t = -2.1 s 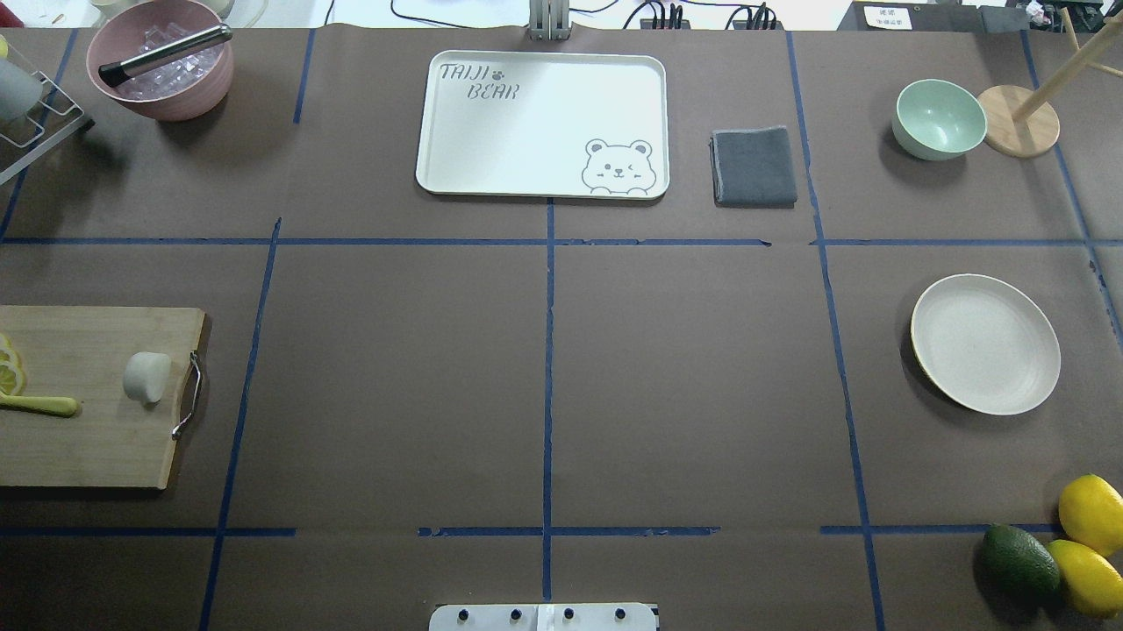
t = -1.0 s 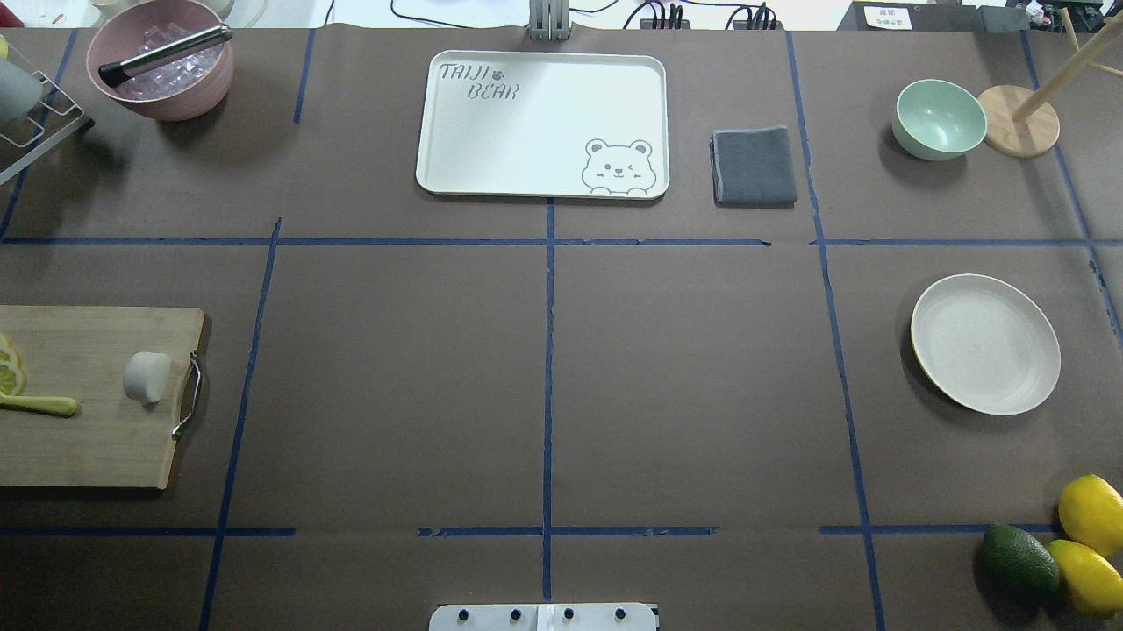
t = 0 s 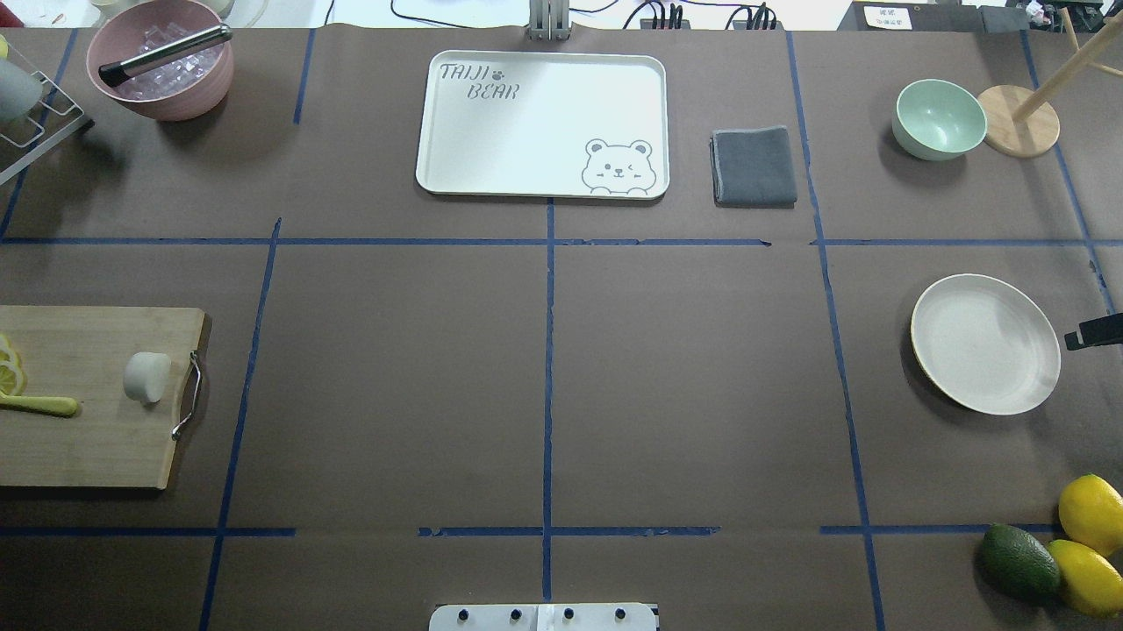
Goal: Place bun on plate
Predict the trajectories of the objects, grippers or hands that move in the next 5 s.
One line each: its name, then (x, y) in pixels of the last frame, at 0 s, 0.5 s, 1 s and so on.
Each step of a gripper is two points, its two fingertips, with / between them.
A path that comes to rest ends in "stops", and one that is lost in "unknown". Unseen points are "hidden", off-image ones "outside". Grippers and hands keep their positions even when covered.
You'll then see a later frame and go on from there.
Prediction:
white round plate: (984, 344) (984, 344) (984, 344) (970, 341) (902, 332) (766, 314) (631, 296) (554, 309) (538, 328) (532, 338) (532, 338)
robot's right gripper: (1078, 339)/outside (1043, 344)/(1096, 342) (1033, 346)/(1078, 343) (1041, 341)/(1045, 341) (984, 306)/(987, 306) (844, 265)/(846, 265) (695, 275)/(698, 276) (623, 316)/(626, 317) (606, 335)/(609, 336) (596, 328)/(626, 333) (671, 249)/(735, 256)

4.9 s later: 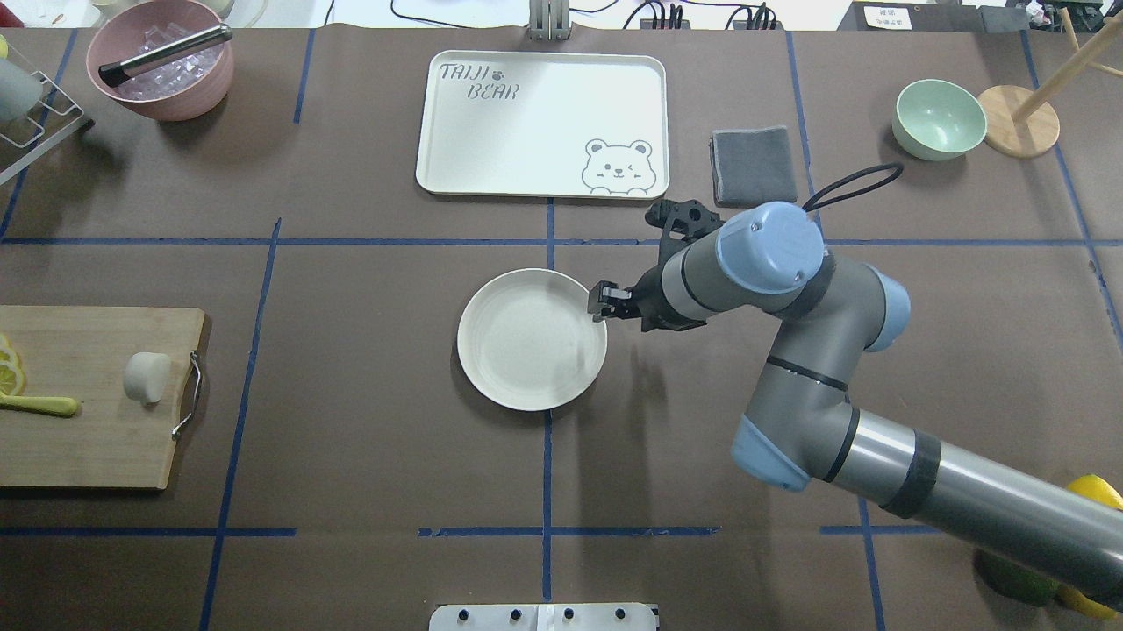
robot's left gripper: outside outside outside outside outside outside/(4, 264) (46, 292)/(114, 299) (89, 328)/(156, 335) (110, 360)/(173, 369) (136, 371)/(166, 377) (155, 364)/(180, 368)
robot's right gripper: (640, 272)/(700, 281) (826, 189)/(894, 183) (1077, 201)/outside outside outside outside outside stops

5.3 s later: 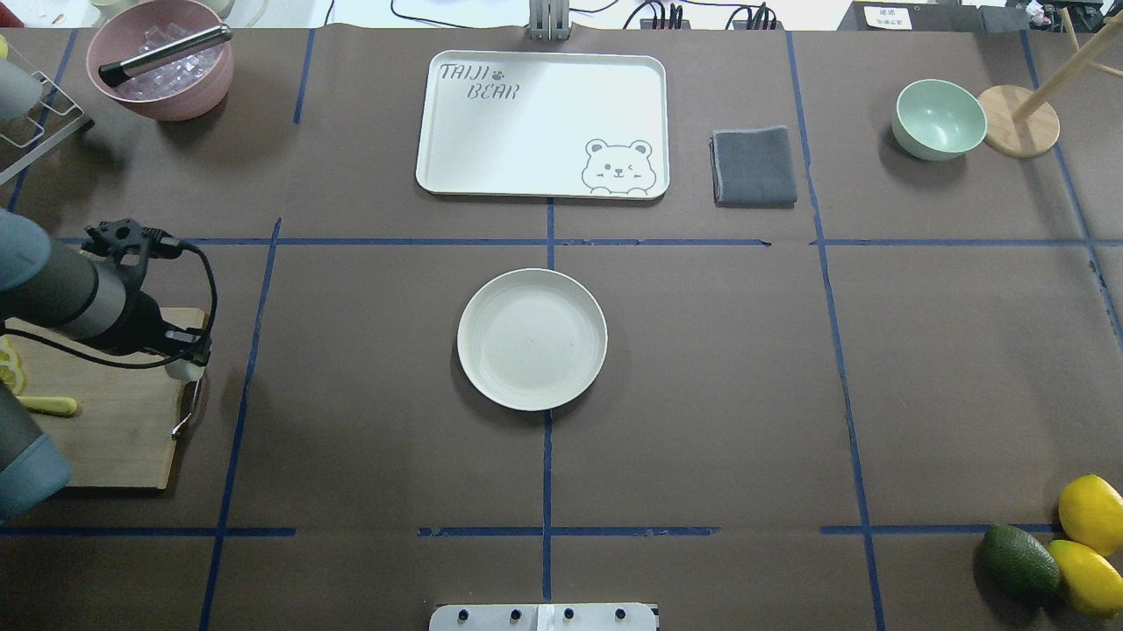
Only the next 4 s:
small white bun: (184, 359) (298, 356) (412, 352) (526, 349) stops
robot's left gripper: (202, 340)/(227, 344) (364, 350)/(391, 350) (510, 351)/(536, 348) (524, 347)/(555, 343) (501, 338)/(566, 331) (372, 309)/(445, 313) (63, 244)/(136, 268) outside outside

